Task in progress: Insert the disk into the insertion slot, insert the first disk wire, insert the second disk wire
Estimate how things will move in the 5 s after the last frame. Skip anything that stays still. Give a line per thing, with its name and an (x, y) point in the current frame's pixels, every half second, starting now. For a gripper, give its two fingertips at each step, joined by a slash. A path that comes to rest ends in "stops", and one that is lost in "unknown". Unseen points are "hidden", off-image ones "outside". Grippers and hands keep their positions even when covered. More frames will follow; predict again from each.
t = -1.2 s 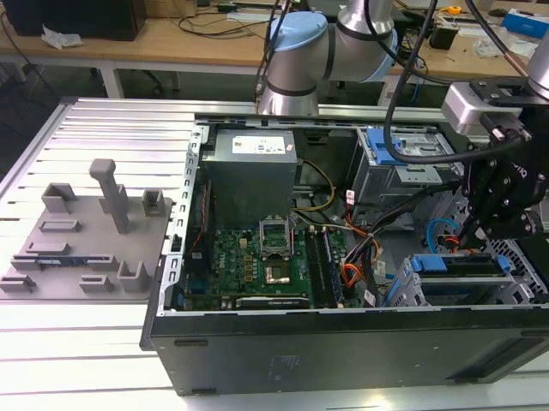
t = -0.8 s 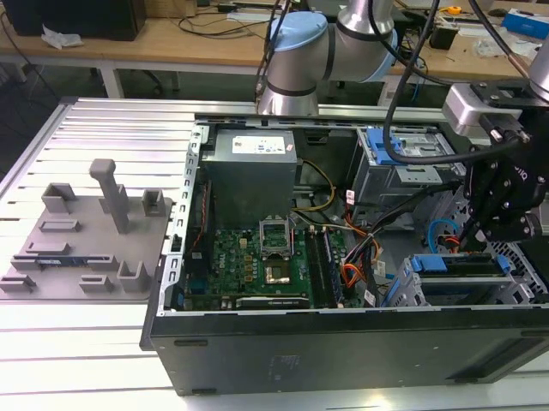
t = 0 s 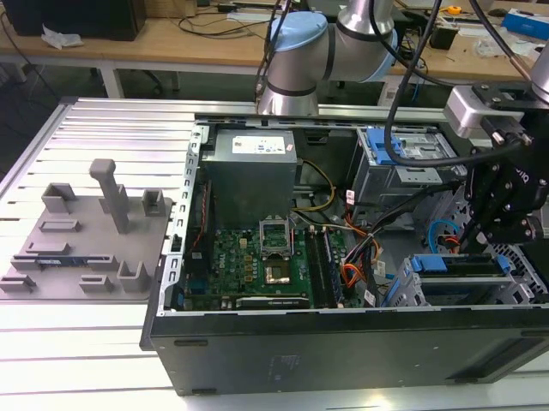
gripper: (469, 244)/(472, 248) (469, 245)/(471, 249) (469, 245)/(471, 250) (469, 246)/(472, 251) (470, 247)/(472, 252) (469, 249)/(471, 253) (469, 250)/(471, 255) (468, 251)/(470, 255) (467, 253)/(469, 257) (466, 253)/(469, 259) (465, 243)/(474, 262)

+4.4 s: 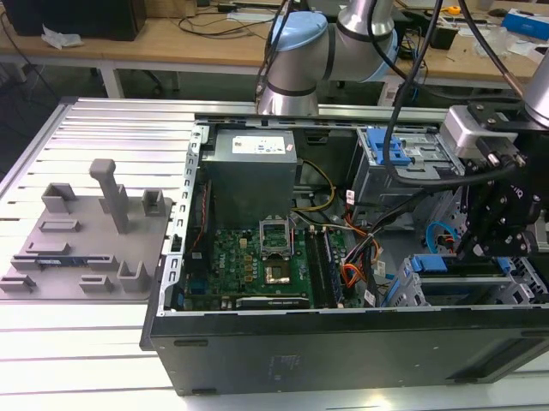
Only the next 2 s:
gripper: (466, 254)/(468, 258) (464, 244)/(474, 263) (469, 233)/(480, 251) (479, 215)/(490, 233) (488, 207)/(496, 218)

